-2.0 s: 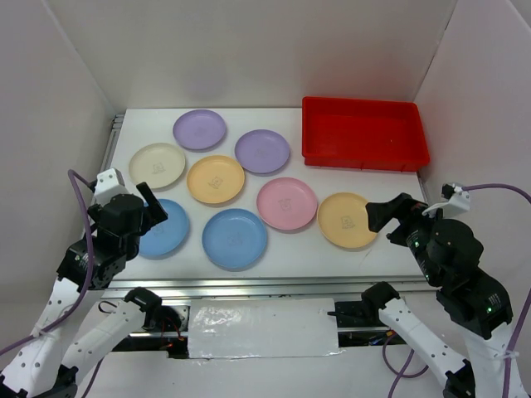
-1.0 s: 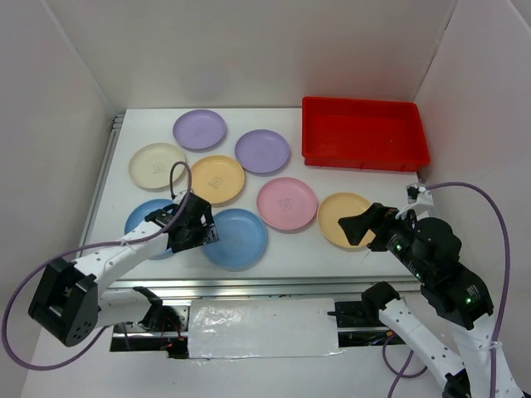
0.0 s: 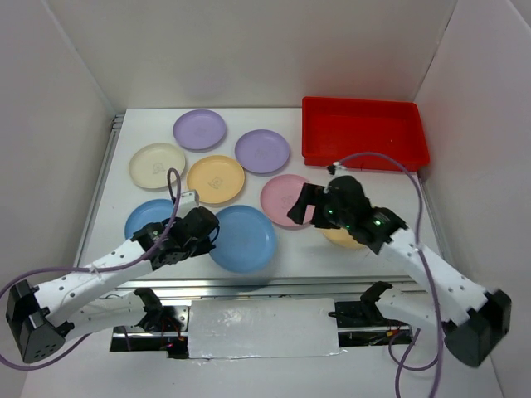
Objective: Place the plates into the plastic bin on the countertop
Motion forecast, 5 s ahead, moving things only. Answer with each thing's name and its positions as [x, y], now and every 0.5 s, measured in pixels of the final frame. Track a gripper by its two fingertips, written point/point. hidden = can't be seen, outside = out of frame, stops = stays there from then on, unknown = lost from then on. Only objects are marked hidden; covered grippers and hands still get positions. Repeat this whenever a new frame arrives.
blue plate: [242, 239] [250, 237] [258, 221] [294, 163] [336, 120] [334, 133] stops
pink plate: [290, 200] [290, 200] [290, 200] [290, 200] [290, 200] [290, 200] [290, 200] [289, 202] [284, 206] [308, 166] [333, 126]
robot's left gripper: [208, 242]/[208, 242] [216, 237]/[216, 237] [215, 232]/[215, 232] [177, 220]/[206, 210] [178, 224]/[208, 223] [179, 225]/[209, 226] [163, 219]/[194, 215] stops
robot's right gripper: [289, 214]/[314, 217] [272, 220]/[291, 221] [280, 224]/[280, 224] [330, 167]/[330, 167] [358, 134]/[358, 134] [351, 122]/[368, 140] [271, 195]/[296, 196] [259, 211]/[281, 209] [255, 211]/[255, 211] [272, 130]/[272, 130] [310, 114]/[310, 114]

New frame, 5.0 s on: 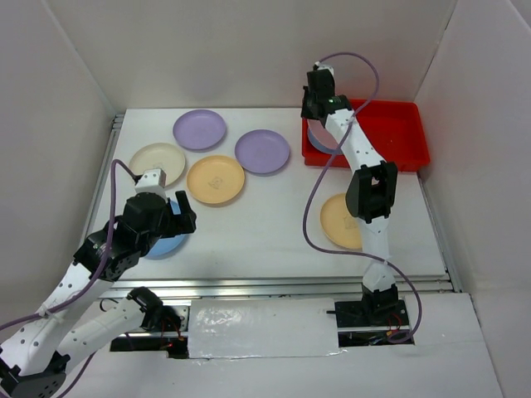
yellow plate: [351, 221] [351, 221] [351, 221] [351, 221] [342, 219] [332, 217] [333, 217] [332, 216] [329, 186] [338, 127] [336, 130]
robot's right gripper: [308, 112]/[308, 112] [312, 111]/[321, 112] [290, 124]/[318, 126] [303, 205]/[329, 208] [308, 212]/[315, 214] [298, 216]/[307, 217] [298, 216]/[308, 218] [303, 216]/[303, 216] [305, 160]/[305, 160] [315, 107]/[315, 107] [314, 106]/[332, 109]

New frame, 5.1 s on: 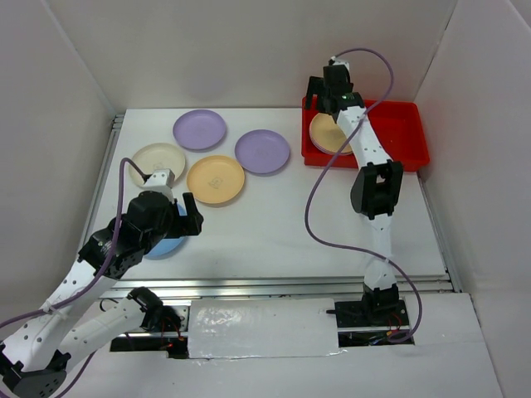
yellow plate: [216, 179] [216, 179] [216, 181] [216, 183] [238, 163] [306, 94] [344, 126] [337, 130] stops
purple plate: [262, 151] [262, 151] [262, 151] [262, 151] [262, 151] [262, 151] [262, 151] [262, 151] [262, 151] [262, 152] [255, 165]
robot's left gripper: [172, 218]/[202, 217] [164, 218]/[194, 215] [157, 219]/[187, 214] [157, 219]/[187, 214] [158, 219]/[187, 213] [158, 219]/[188, 214] [161, 219]/[191, 214] [185, 217]/[213, 212] [227, 192]/[247, 180] [237, 166]/[246, 160] [223, 174]/[223, 174]
robot's right gripper: [309, 105]/[333, 108] [257, 119]/[285, 120] [237, 181]/[260, 184] [240, 187]/[249, 189] [244, 192]/[244, 192] [330, 111]/[330, 111] [365, 139]/[366, 140] [345, 136]/[363, 153] [291, 193]/[305, 201] [290, 207]/[303, 209] [292, 203]/[308, 207]

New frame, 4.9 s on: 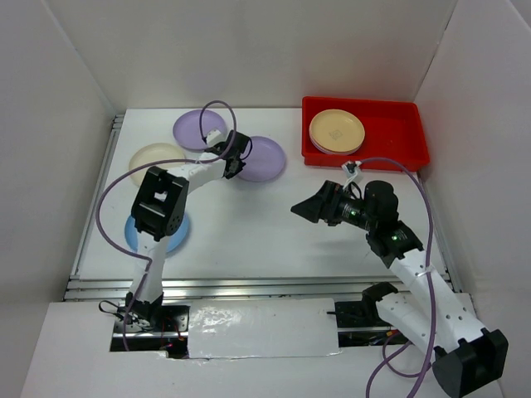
purple plate: [258, 158] [247, 184] [230, 211] [311, 134] [337, 125] stops
blue plate: [157, 227] [157, 227] [157, 227] [157, 227] [157, 227] [157, 227] [157, 227] [157, 227] [186, 232] [295, 157] [342, 125]
robot's left gripper: [232, 169]/[232, 169] [215, 189]/[215, 189] [192, 210]/[201, 207] [136, 205]/[168, 197] [131, 220]/[163, 211] [115, 222]/[146, 208] [109, 224]/[140, 209] [110, 224]/[140, 209] [108, 225]/[138, 210] [111, 224]/[141, 210] [117, 221]/[147, 208]
robot's right gripper: [292, 208]/[307, 210] [275, 187]/[297, 194] [261, 208]/[261, 208] [335, 144]/[335, 144] [352, 129]/[367, 147] [260, 121]/[285, 129] [178, 211]/[202, 210] [181, 223]/[195, 221] [218, 222]/[218, 222] [362, 123]/[362, 123] [356, 121]/[372, 141]

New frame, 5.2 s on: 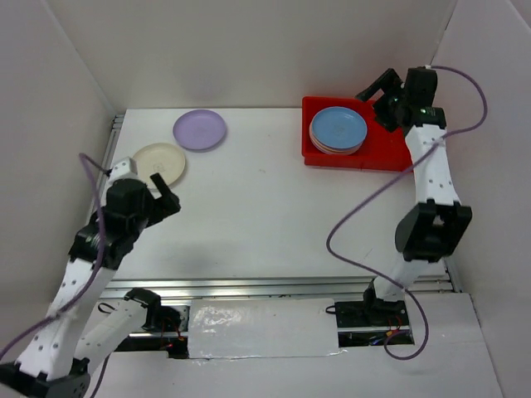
cream plate: [158, 165] [158, 165] [158, 165] [152, 171] [196, 190] [245, 177] [287, 151] [336, 116] [339, 126] stops
robot's left gripper: [148, 210]/[176, 197] [150, 202]/[161, 177] [141, 203]/[145, 180] [144, 192]/[144, 192] [170, 193]/[170, 193] [189, 217]/[189, 217] [161, 216]/[184, 201] [174, 235]/[197, 222] [179, 217]/[200, 202] [177, 178]/[186, 158] [186, 145]/[187, 143]
robot's right gripper: [356, 98]/[374, 118] [294, 203]/[308, 208] [285, 226]/[294, 221] [284, 228]/[295, 221] [246, 187]/[268, 189] [242, 203]/[258, 203] [296, 171]/[296, 171] [360, 120]/[360, 120] [351, 107]/[370, 127] [289, 200]/[308, 210] [280, 196]/[299, 202]

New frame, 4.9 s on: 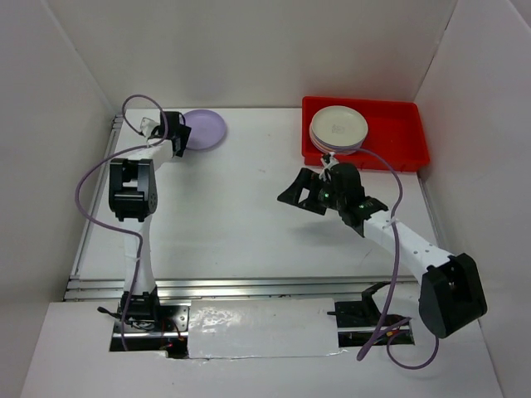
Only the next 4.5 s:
purple plate: [200, 129] [202, 147] [236, 181] [234, 197] [273, 163] [331, 114] [339, 121] stops
robot's left gripper: [182, 148]/[187, 133] [184, 161]/[185, 160] [204, 189]/[205, 189] [199, 204]/[199, 203] [180, 196]/[203, 184] [147, 205]/[176, 194] [152, 217]/[183, 212] [142, 200]/[174, 192] [119, 182]/[152, 170] [123, 214]/[155, 207]
robot's right gripper: [279, 197]/[297, 204] [285, 180]/[305, 185] [269, 178]/[296, 181] [267, 204]/[267, 204] [295, 182]/[295, 182] [360, 132]/[360, 132] [354, 114]/[371, 132] [360, 106]/[387, 122] [391, 204]/[422, 212] [403, 232]/[434, 239]

